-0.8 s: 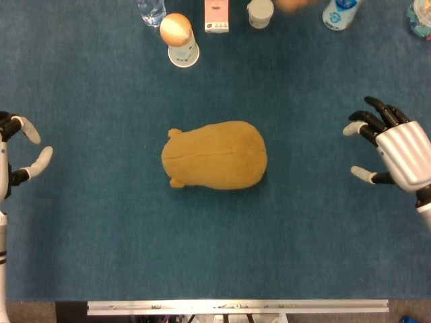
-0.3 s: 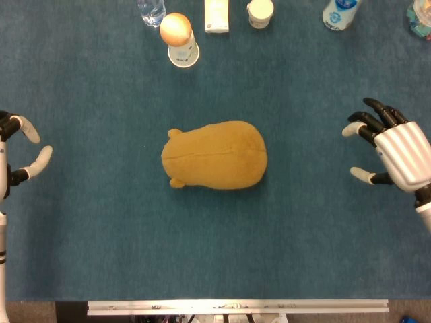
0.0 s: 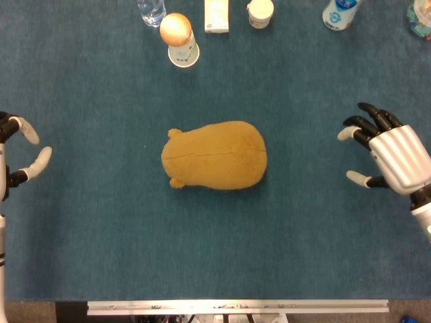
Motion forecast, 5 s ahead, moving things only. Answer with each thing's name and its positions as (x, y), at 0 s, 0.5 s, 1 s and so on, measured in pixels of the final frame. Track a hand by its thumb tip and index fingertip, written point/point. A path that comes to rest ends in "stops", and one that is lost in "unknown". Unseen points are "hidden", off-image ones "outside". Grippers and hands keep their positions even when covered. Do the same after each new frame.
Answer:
left robot hand: (48, 149)/(37, 142) (46, 149)/(35, 141) (44, 149)/(33, 140) (43, 149)/(32, 140) (42, 148)/(30, 140) (41, 148)/(30, 140) (41, 148)/(30, 140) (42, 149)/(30, 140) (41, 148)/(29, 140) (39, 147)/(27, 139) (36, 147)/(24, 139)
right robot hand: (348, 174)/(339, 137) (341, 177)/(330, 139) (327, 177)/(315, 143) (302, 173)/(291, 133) (291, 166)/(280, 124) (294, 163)/(284, 123) (286, 172)/(275, 133) (277, 181)/(263, 144) (279, 181)/(265, 142) (279, 176)/(266, 136) (266, 180)/(251, 142)

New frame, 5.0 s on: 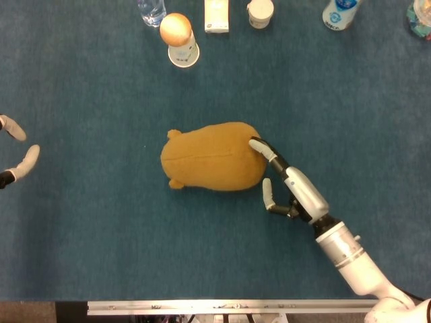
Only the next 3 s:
left robot hand: (36, 147)/(24, 139) (38, 148)/(27, 140) (40, 149)/(28, 140) (41, 149)/(30, 141) (46, 149)/(35, 140) (55, 147)/(44, 138) (68, 147)/(59, 137)
right robot hand: (266, 180)/(251, 142) (279, 171)/(267, 130) (276, 174)/(263, 134) (279, 174)/(264, 134) (304, 165)/(291, 124) (344, 154)/(335, 113) (398, 141)/(397, 97)

